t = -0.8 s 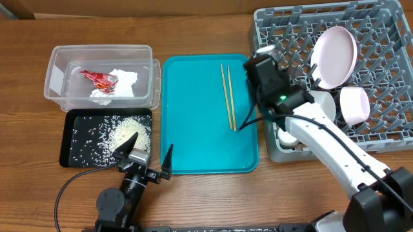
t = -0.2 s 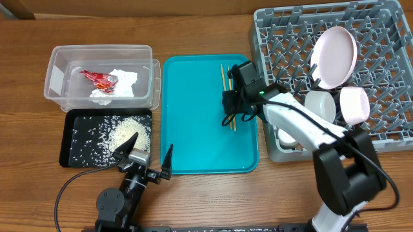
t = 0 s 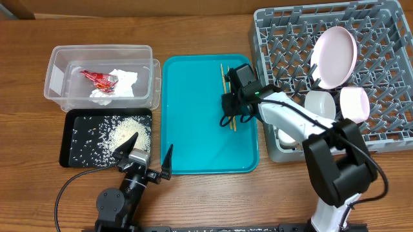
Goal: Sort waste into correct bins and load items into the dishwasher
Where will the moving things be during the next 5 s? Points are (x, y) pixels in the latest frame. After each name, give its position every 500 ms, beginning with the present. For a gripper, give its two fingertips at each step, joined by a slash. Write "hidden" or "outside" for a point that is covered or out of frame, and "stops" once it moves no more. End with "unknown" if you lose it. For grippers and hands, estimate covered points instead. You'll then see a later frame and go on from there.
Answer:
wooden chopstick: (226, 96) (221, 99) (222, 100) (223, 101) (223, 102) (219, 104) (220, 104) (220, 104) (224, 100) (246, 83) (268, 65)
wooden chopstick: (232, 98) (224, 101) (228, 102) (232, 104) (236, 106) (251, 86) (272, 62) (274, 92) hidden hidden hidden
robot's right gripper: (224, 106)/(234, 104) (226, 111)/(230, 110) (231, 120)/(238, 118) (237, 107)/(241, 106) (238, 113)/(239, 113) (242, 101)/(242, 101) (279, 77)/(280, 77) (232, 94)/(247, 90) (224, 121)/(230, 119) (235, 111)/(235, 111) (278, 72)/(280, 72)

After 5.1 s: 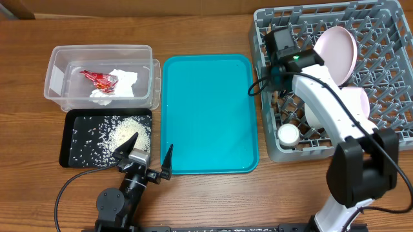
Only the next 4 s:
robot's right gripper: (273, 81)/(282, 80) (253, 80)/(280, 76) (268, 134)/(305, 118) (320, 96)/(370, 86) (303, 126)/(341, 123) (292, 133)/(326, 128) stops

